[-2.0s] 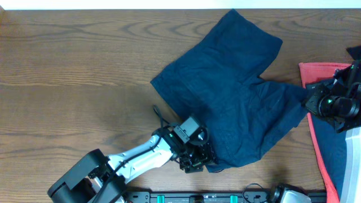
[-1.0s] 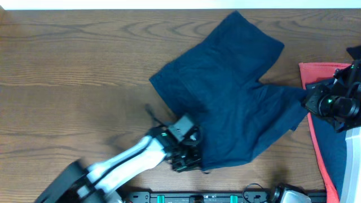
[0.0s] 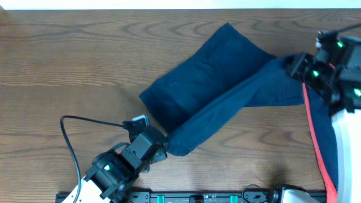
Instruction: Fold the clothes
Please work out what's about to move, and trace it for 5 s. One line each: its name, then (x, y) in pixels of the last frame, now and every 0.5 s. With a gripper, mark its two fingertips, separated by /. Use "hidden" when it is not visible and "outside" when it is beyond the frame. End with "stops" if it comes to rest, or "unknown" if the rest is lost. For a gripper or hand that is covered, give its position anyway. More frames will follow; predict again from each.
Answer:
navy blue shorts: (220, 90) (220, 81) (220, 81) (220, 81) (218, 79) (214, 75) (210, 74) (206, 73) (204, 73) (206, 73) (181, 77)
robot's left gripper: (159, 144)/(159, 144) (144, 107)/(145, 107) (166, 115)/(182, 114) (176, 116)/(178, 116) (171, 119)/(172, 119) (151, 107)/(152, 107) (145, 97)/(146, 96) (122, 96)/(143, 91) (134, 115)/(156, 110) (156, 109)/(165, 106) (127, 107)/(127, 107)
robot's right gripper: (288, 58)/(288, 58) (267, 37)/(267, 37) (264, 40)/(264, 40) (263, 42)/(263, 42) (264, 40)/(264, 40) (261, 24)/(261, 24) (248, 28)/(248, 28) (239, 26)/(254, 32) (248, 62)/(262, 67) (251, 74)/(254, 75) (247, 87)/(258, 91)

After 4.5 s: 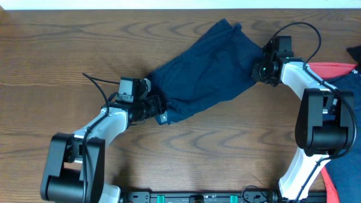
navy blue shorts: (206, 73) (181, 77) (171, 76) (170, 75) (171, 75) (169, 75) (171, 81) (183, 89) (189, 92) (188, 94) (187, 98)
robot's left gripper: (156, 109)/(165, 106) (127, 107)/(127, 107) (107, 106)/(117, 99) (128, 110)/(141, 106) (125, 111)/(140, 106) (129, 117)/(144, 111) (130, 118)/(145, 113) (127, 115)/(142, 110) (139, 114)/(143, 114) (140, 119)/(140, 119) (131, 121)/(140, 120)
robot's right gripper: (251, 74)/(254, 75) (247, 87)/(258, 91) (231, 61)/(245, 62) (228, 79)/(228, 79) (242, 94)/(249, 94) (225, 68)/(241, 68) (227, 84)/(227, 84) (245, 109)/(257, 110) (240, 93)/(240, 93) (241, 116)/(241, 116) (257, 115)/(257, 115)

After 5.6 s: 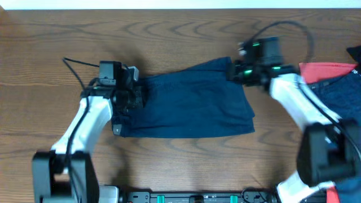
robot's left gripper: (140, 100)/(148, 99) (145, 110)/(152, 109) (144, 112)/(152, 111) (148, 86)/(156, 86) (156, 93)/(162, 93) (119, 93)/(126, 92) (130, 96)/(140, 94) (144, 126)/(154, 126) (141, 128)/(151, 127) (142, 123)/(154, 122) (105, 121)/(127, 111)
robot's right gripper: (220, 75)/(220, 75) (215, 73)/(215, 73) (245, 68)/(245, 68) (217, 86)/(217, 86) (202, 113)/(202, 113) (203, 114)/(203, 114) (204, 95)/(207, 95) (191, 92)/(191, 92) (224, 71)/(224, 71) (251, 68)/(251, 68) (215, 96)/(218, 96)

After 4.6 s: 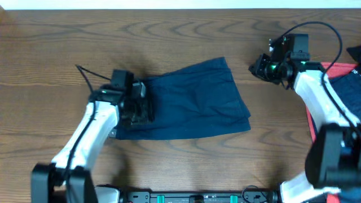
navy blue shorts: (180, 104) (180, 104) (180, 104) (170, 110) (159, 115) (147, 117) (177, 133) (167, 129) (155, 124) (159, 123) (163, 121)
robot's left gripper: (140, 118)/(154, 116) (102, 127)/(122, 115) (102, 130)/(119, 117) (121, 117)/(126, 113) (106, 119)/(107, 119) (103, 95)/(103, 95) (140, 109)/(141, 108) (112, 103)/(113, 103) (111, 105)/(112, 105) (125, 102)/(126, 102) (147, 99)/(148, 99)
robot's right gripper: (249, 69)/(250, 69) (211, 102)/(214, 102) (212, 114)/(213, 114) (212, 114)/(213, 114) (218, 114)/(218, 114) (223, 103)/(224, 103) (221, 101)/(221, 101) (173, 106)/(173, 106) (139, 117)/(139, 117) (139, 113)/(139, 113) (206, 81)/(206, 81)

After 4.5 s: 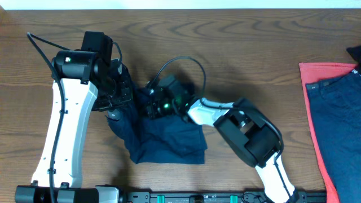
navy blue shorts: (159, 123) (163, 121) (166, 118) (168, 116) (166, 116) (175, 120) (174, 121) (173, 121) (172, 121) (183, 129) (191, 134)
robot's left gripper: (125, 102)/(126, 102) (147, 99)/(148, 99) (153, 99)/(154, 99) (121, 99)/(121, 99) (130, 97)/(131, 97) (166, 101)/(167, 101) (170, 107)/(189, 107) (141, 100)/(161, 98) (143, 123)/(161, 123) (142, 132)/(160, 132) (156, 104)/(170, 105)
robot's right gripper: (139, 113)/(139, 113) (206, 81)/(206, 81) (231, 107)/(231, 107) (229, 104)/(229, 104) (205, 107)/(205, 107) (202, 110)/(202, 110) (203, 111)/(203, 111) (220, 113)/(222, 114) (190, 122)/(198, 119) (213, 146)/(213, 146) (215, 148)/(215, 148)

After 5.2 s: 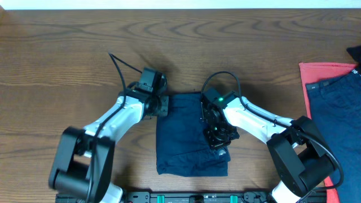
navy blue shorts: (192, 135) (188, 134) (188, 133) (187, 133) (179, 127) (170, 121) (170, 124) (171, 124) (174, 122) (175, 122) (181, 121)
robot's left gripper: (159, 106)/(168, 107) (147, 107)/(150, 107) (129, 123)/(151, 117) (155, 150)/(173, 142) (158, 127)/(159, 127) (133, 113)/(152, 109) (149, 134)/(163, 130) (148, 118)/(156, 115) (138, 108)/(151, 99) (146, 142)/(157, 137) (146, 121)/(157, 117)
robot's right gripper: (215, 149)/(215, 149) (215, 148)/(222, 146) (213, 122)/(218, 121) (205, 119)/(205, 119) (206, 125)/(206, 125) (202, 114)/(206, 114) (190, 88)/(192, 88) (207, 118)/(207, 118) (210, 96)/(211, 96) (194, 106)/(194, 106) (206, 121)/(206, 121)

